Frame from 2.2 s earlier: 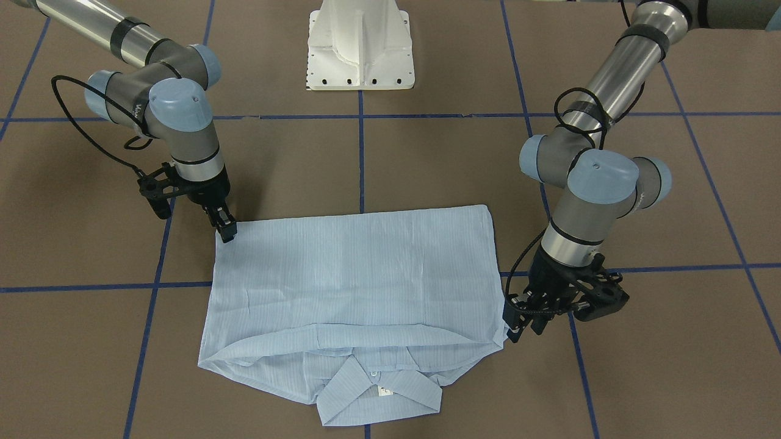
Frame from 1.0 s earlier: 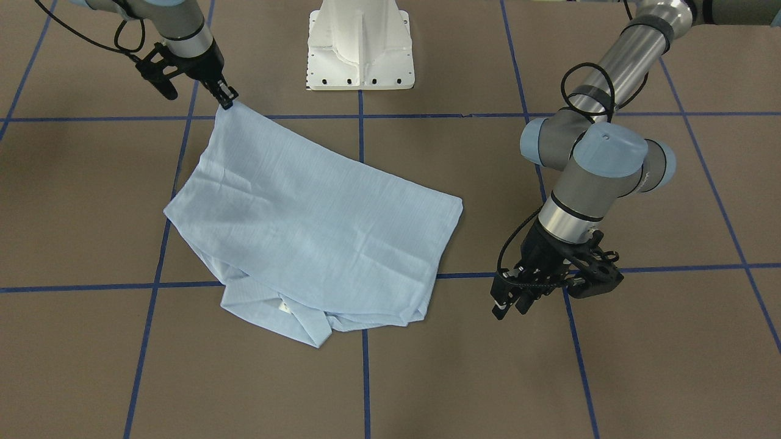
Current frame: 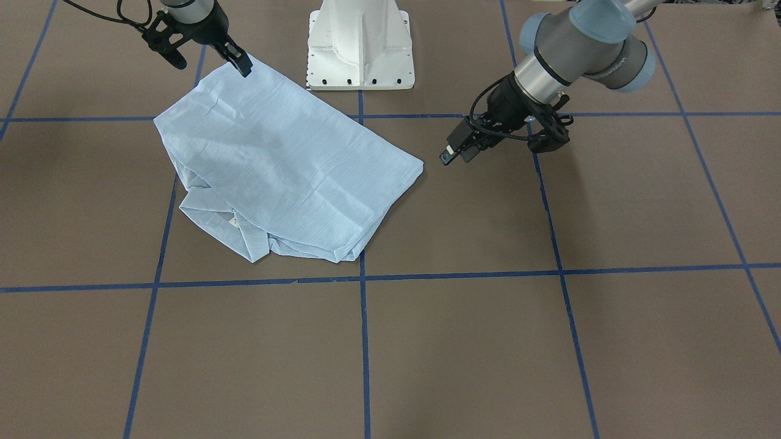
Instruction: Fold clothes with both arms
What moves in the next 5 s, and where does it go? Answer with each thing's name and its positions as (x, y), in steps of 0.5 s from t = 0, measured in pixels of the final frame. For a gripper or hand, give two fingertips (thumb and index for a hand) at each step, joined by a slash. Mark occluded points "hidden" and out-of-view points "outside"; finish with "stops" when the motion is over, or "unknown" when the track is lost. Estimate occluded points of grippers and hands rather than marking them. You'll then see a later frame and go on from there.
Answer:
light blue collared shirt: (283, 166) (283, 166) (283, 166) (283, 166) (283, 166) (290, 172) (309, 188) (329, 214) (344, 239) (349, 245) (349, 245)
robot's left gripper: (463, 163)/(444, 165) (430, 141)/(410, 147) (413, 139)/(394, 147) (409, 146)/(392, 152) (413, 154)/(397, 160) (415, 171)/(412, 173) (434, 206)/(434, 206) (443, 300)/(443, 300) (435, 346)/(434, 347) (451, 315)/(426, 326) (468, 286)/(442, 295)
robot's right gripper: (246, 74)/(229, 59) (236, 141)/(211, 117) (221, 164)/(195, 140) (217, 168)/(190, 144) (215, 171)/(188, 147) (215, 173)/(187, 149) (215, 175)/(187, 151) (213, 178)/(186, 153) (218, 183)/(191, 158) (256, 176)/(228, 154) (292, 151)/(265, 131)

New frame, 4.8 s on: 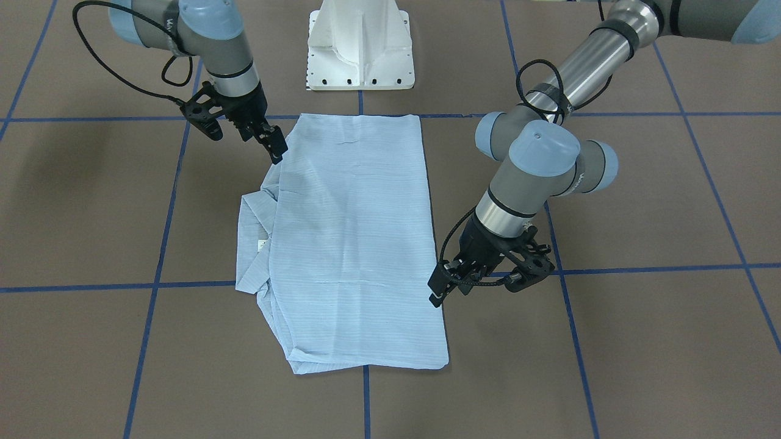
robot's left gripper: (461, 294)/(434, 304) (470, 282)/(444, 291) (471, 280)/(445, 290) (471, 279)/(445, 288) (470, 278)/(444, 288) (466, 273)/(440, 282) (457, 240)/(433, 246) (435, 167)/(415, 172) (417, 132)/(399, 137) (414, 123)/(397, 129) (417, 120)/(400, 127)
robot's right gripper: (277, 163)/(249, 142) (304, 139)/(279, 120) (311, 140)/(288, 121) (314, 143)/(295, 128) (306, 140)/(301, 136) (301, 133)/(301, 133) stops

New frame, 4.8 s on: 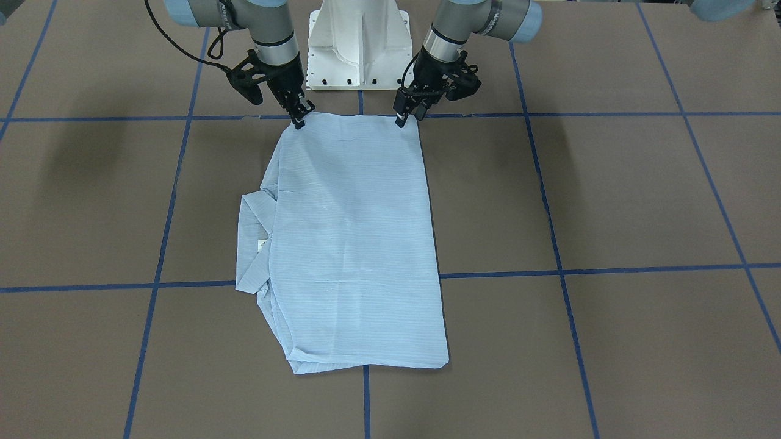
light blue collared shirt: (349, 245) (349, 245) (349, 245) (349, 245) (347, 235) (345, 239) (345, 252) (345, 266) (345, 273) (345, 280) (345, 287)
robot's left gripper: (417, 121)/(399, 127) (420, 120)/(402, 126) (420, 120)/(405, 126) (410, 121)/(410, 121) (402, 104)/(402, 104) (399, 87)/(399, 87) (413, 137)/(413, 137) (419, 214)/(418, 214) (431, 280)/(431, 280) (438, 319)/(438, 319) (444, 330)/(444, 330)
robot's right gripper: (300, 128)/(300, 128) (300, 128)/(300, 128) (300, 128)/(300, 128) (300, 128)/(299, 128) (296, 117)/(296, 117) (285, 111)/(285, 111) (275, 164)/(275, 164) (279, 224)/(279, 224) (287, 296)/(287, 296) (288, 338)/(288, 338) (292, 349)/(292, 349)

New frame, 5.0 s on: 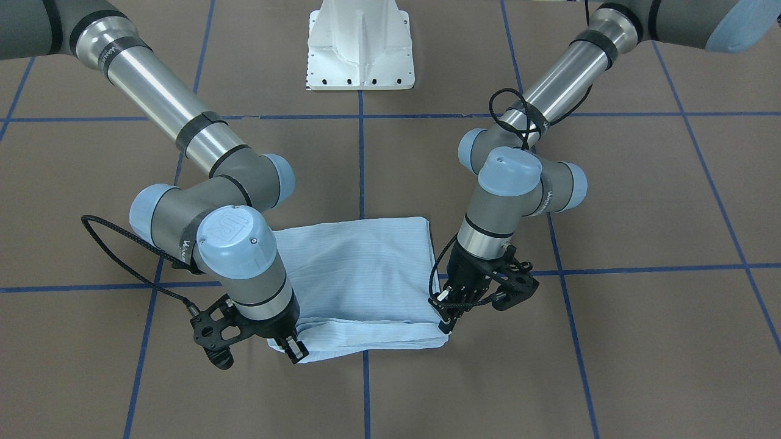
robot's left gripper: (445, 331)/(445, 331) (453, 330)/(437, 337) (489, 315)/(465, 322) (623, 283)/(596, 278) (768, 264)/(732, 252) outside outside outside outside outside outside/(780, 146)
robot's right gripper: (292, 349)/(292, 349) (303, 363)/(284, 339) (250, 374)/(221, 335) (95, 337)/(58, 308) outside outside outside outside outside outside outside

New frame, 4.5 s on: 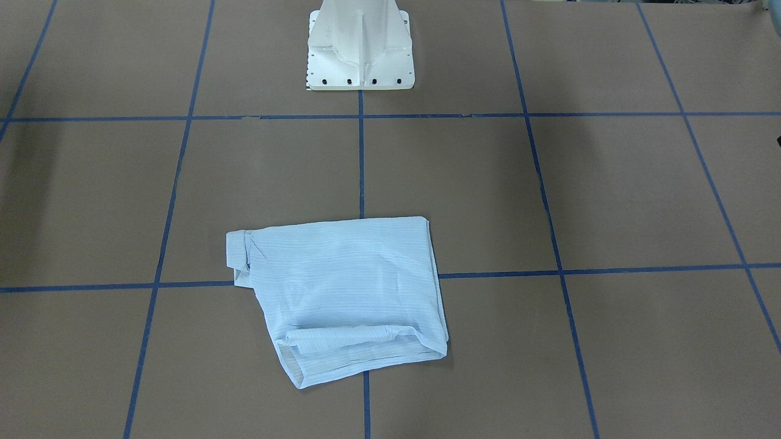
robot's left gripper: outside outside/(780, 146) outside outside outside outside outside outside outside stops

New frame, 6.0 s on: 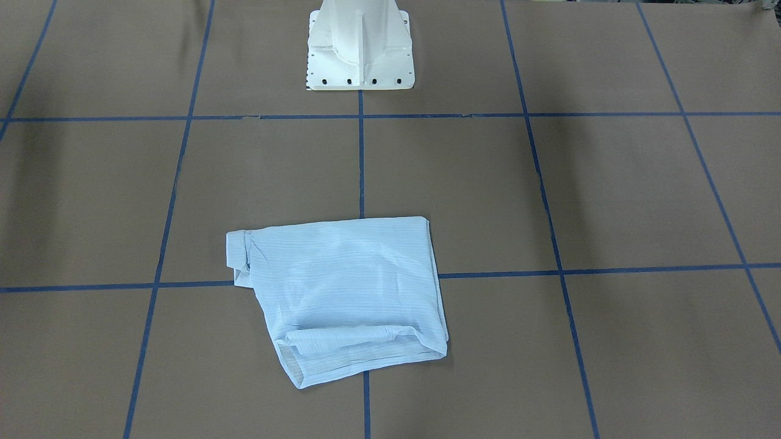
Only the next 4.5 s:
light blue collared shirt: (345, 295) (345, 295) (345, 295) (372, 266) (405, 230) (440, 193) (494, 138) (493, 121) (492, 105) (491, 93)
metal reacher grabber tool: hidden hidden (253, 37) (288, 56) (331, 79) (366, 101) (326, 115) (305, 120) (284, 124) (269, 128)
human hand: outside outside outside outside outside outside (544, 116)/(563, 110) (515, 79)/(529, 80) (486, 42)/(496, 51) (465, 15)/(471, 29)

